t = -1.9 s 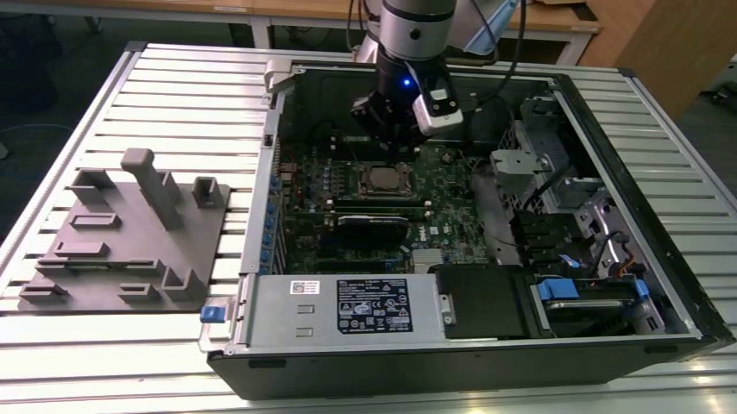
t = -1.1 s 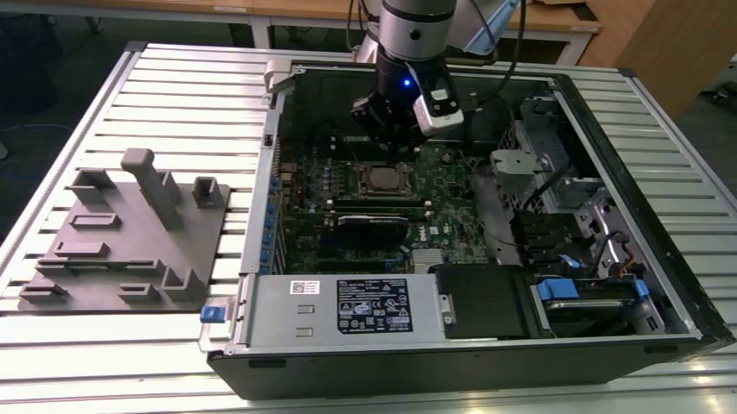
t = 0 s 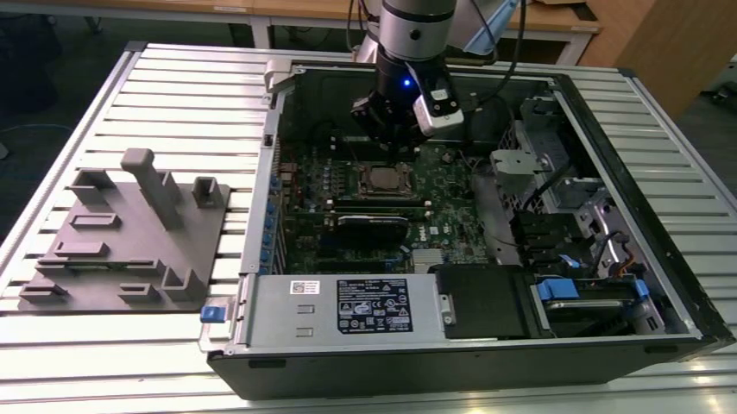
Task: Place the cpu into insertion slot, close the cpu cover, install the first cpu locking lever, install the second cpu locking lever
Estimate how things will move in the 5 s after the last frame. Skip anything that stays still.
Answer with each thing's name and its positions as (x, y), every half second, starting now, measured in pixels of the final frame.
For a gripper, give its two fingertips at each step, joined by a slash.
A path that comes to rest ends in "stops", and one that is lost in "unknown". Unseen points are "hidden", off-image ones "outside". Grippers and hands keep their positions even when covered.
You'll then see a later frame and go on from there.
gripper: (391, 170)/(390, 170) (384, 170)/(384, 170) (383, 170)/(383, 170) (383, 170)/(383, 170) (377, 171)/(377, 171) (369, 171)/(369, 171) stops

